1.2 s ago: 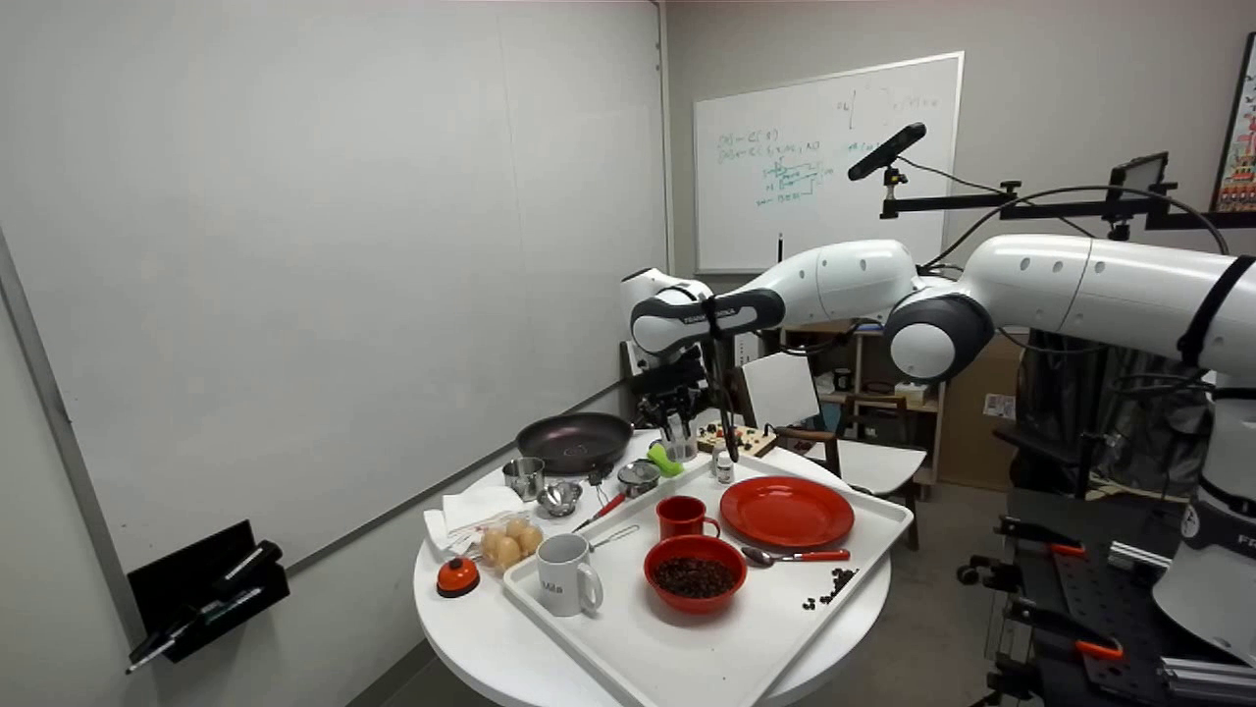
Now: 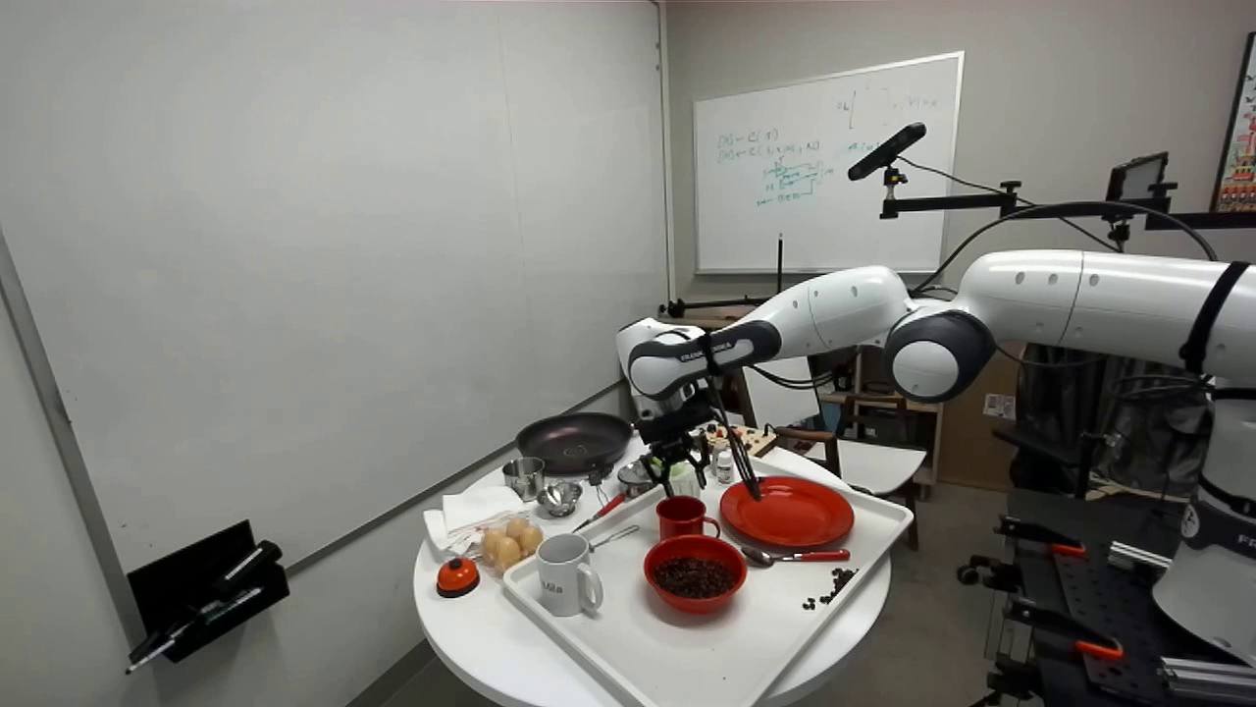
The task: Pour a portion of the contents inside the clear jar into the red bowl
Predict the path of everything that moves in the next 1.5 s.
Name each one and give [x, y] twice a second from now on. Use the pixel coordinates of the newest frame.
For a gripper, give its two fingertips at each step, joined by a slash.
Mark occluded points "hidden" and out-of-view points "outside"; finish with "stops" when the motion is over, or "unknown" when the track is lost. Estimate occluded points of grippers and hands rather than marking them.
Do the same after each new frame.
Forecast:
gripper: [703, 487]/[677, 497] [699, 460]/[658, 476] [694, 432]/[656, 449] [686, 429]/[651, 446]

